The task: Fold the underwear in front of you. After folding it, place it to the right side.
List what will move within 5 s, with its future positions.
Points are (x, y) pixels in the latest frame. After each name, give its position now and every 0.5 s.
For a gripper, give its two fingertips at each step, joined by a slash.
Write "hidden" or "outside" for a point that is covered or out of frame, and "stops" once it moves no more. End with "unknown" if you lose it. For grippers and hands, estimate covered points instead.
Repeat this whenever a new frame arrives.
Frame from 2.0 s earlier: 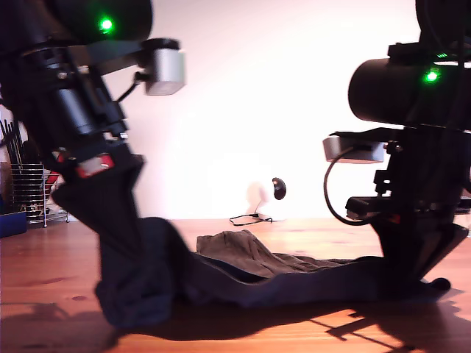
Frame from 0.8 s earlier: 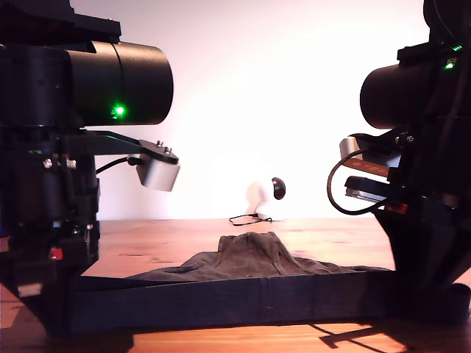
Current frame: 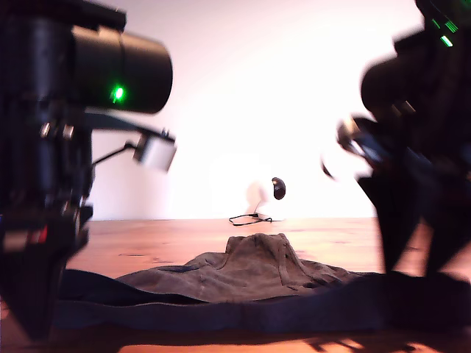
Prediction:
dark grey underwear: (261, 291) (254, 298) (254, 298) (254, 298) (254, 298) (255, 298) (256, 298) (258, 298) (270, 298) (311, 299) (326, 295)
robot's left gripper: (53, 307)/(47, 336) (59, 265)/(57, 279) (163, 217)/(168, 216) (190, 269)/(190, 269) (198, 295)/(198, 295) (199, 300)/(199, 300) (202, 299)/(202, 299) (204, 299)/(204, 299) (213, 298)/(213, 298) (261, 296)/(262, 296) (272, 300)/(272, 300)
robot's right gripper: (393, 286)/(425, 295) (385, 264)/(415, 274) (359, 249)/(390, 260) (396, 254)/(431, 265) (410, 259)/(453, 271) (436, 291)/outside (419, 302)/(464, 319) (415, 306)/(443, 317) (429, 317)/(431, 318) outside outside

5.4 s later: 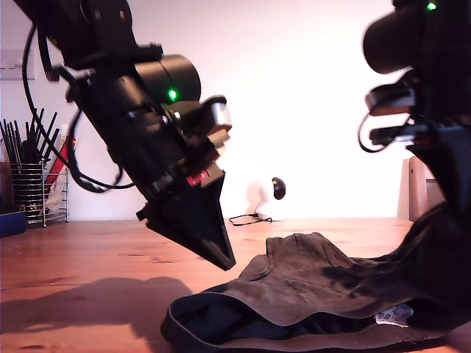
dark grey underwear: (339, 291) (340, 288) (341, 286) (341, 283) (313, 279) (303, 283) (295, 288) (287, 292) (282, 294) stops
robot's left gripper: (233, 267)/(234, 267) (201, 289)/(201, 288) (208, 316)/(208, 316) (214, 323)/(214, 323) (218, 322)/(218, 322) (220, 321)/(220, 320) (219, 321)/(219, 321) (221, 318)/(221, 318) (216, 320)/(217, 319) (212, 318)/(212, 318) (204, 318)/(204, 318)
robot's right gripper: (463, 219)/(465, 219) (454, 214)/(456, 214) (436, 216)/(438, 215) (394, 217)/(396, 217) (301, 170)/(303, 170) (272, 173)/(275, 174) (244, 222)/(247, 223) (224, 221)/(226, 221) (210, 244)/(215, 246) (190, 230)/(212, 242) (266, 224)/(267, 224)

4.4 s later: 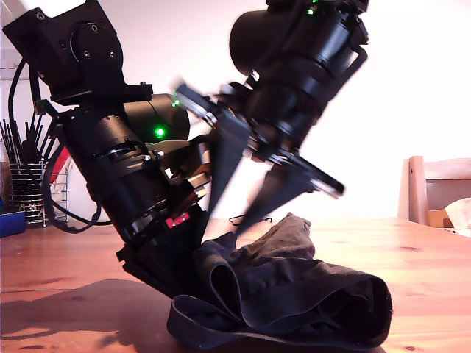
dark grey underwear: (281, 294) (281, 294) (272, 293) (259, 294) (245, 296) (242, 296) (242, 296) (240, 294) (224, 292) (215, 285) (232, 274)
robot's left gripper: (211, 320)/(211, 320) (207, 318)/(208, 318) (196, 316)/(196, 316) (185, 310)/(185, 310) (141, 253)/(142, 253) (194, 203)/(195, 203) (218, 240)/(218, 240) (236, 283)/(236, 283) (185, 326)/(186, 326) (141, 312)/(142, 312) (115, 303)/(116, 303)
robot's right gripper: (200, 236)/(222, 246) (254, 219)/(255, 219) (283, 239)/(285, 239) (289, 280)/(290, 281) (284, 302)/(285, 303) (257, 283)/(258, 283) (276, 246)/(277, 246) (284, 232)/(285, 233) (281, 259)/(282, 259) (303, 273)/(303, 273) (332, 273)/(333, 273)

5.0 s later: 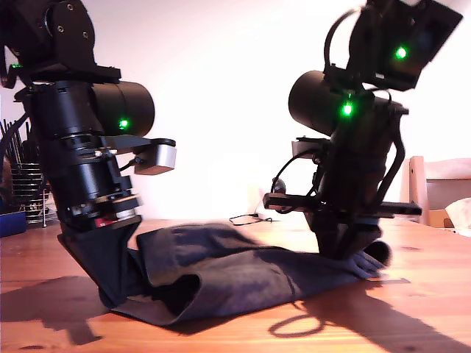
dark grey underwear: (232, 274) (224, 275) (217, 275) (215, 275) (204, 273) (192, 270) (185, 269) stops
robot's left gripper: (115, 303)/(116, 303) (106, 300)/(106, 300) (148, 217)/(148, 217) (207, 257)/(207, 257) (192, 316)/(192, 316) (92, 307)/(92, 307) (114, 291)/(114, 291) (136, 202)/(136, 203) (148, 119)/(148, 119) (140, 106)/(140, 106) (119, 104)/(119, 103)
robot's right gripper: (332, 273)/(333, 273) (304, 258)/(305, 259) (273, 238)/(274, 239) (286, 213)/(287, 213) (302, 199)/(303, 199) (302, 196)/(303, 196) (301, 194)/(302, 195) (299, 190)/(299, 190) (307, 67)/(307, 68) (340, 74)/(341, 74) (365, 86)/(366, 87)

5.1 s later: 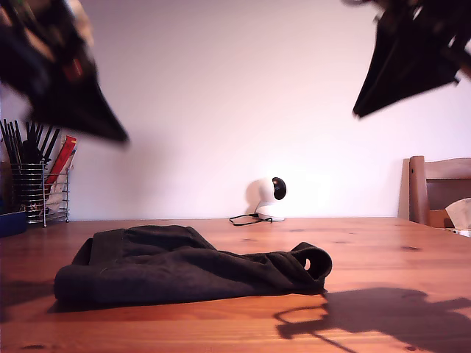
dark grey underwear: (185, 269) (185, 269) (185, 269) (185, 270) (185, 271) (183, 274) (198, 281) (236, 282) (272, 278) stops
robot's left gripper: (125, 129)/(125, 129) (157, 253)/(158, 252) (163, 288)/(166, 288) (159, 292)/(163, 293) (157, 294)/(160, 294) (163, 297)/(166, 297) (178, 300)/(181, 302) (231, 301)/(235, 303) (234, 289)/(238, 291) (205, 226)/(205, 226) (186, 255)/(186, 255)
robot's right gripper: (358, 109)/(359, 109) (317, 210)/(339, 227) (283, 213)/(318, 239) (304, 244)/(341, 267) (303, 260)/(341, 283) (280, 259)/(316, 282) (311, 284)/(315, 286) (384, 260)/(388, 260) (390, 249)/(393, 249) (393, 252)/(397, 252) (393, 252)/(396, 252)

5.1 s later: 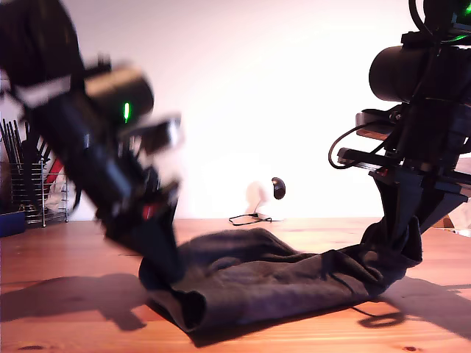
dark grey underwear: (274, 277) (269, 274) (265, 265) (256, 269) (247, 274) (239, 278) (237, 282) (222, 282) (210, 287) stops
robot's left gripper: (182, 271)/(182, 271) (182, 286)/(182, 286) (195, 286)/(195, 286) (199, 284)/(199, 284) (209, 284)/(210, 284) (199, 284)/(199, 284) (148, 265)/(148, 264) (109, 267)/(109, 267) (112, 266)/(112, 266) (139, 246)/(139, 246) (192, 224)/(192, 223)
robot's right gripper: (393, 252)/(396, 252) (369, 228)/(372, 228) (300, 187)/(303, 187) (241, 184)/(244, 185) (214, 219)/(217, 220) (197, 228)/(200, 230) (191, 255)/(195, 256) (148, 236)/(174, 248) (145, 216)/(185, 239) (157, 189)/(196, 212) (240, 201)/(243, 204)

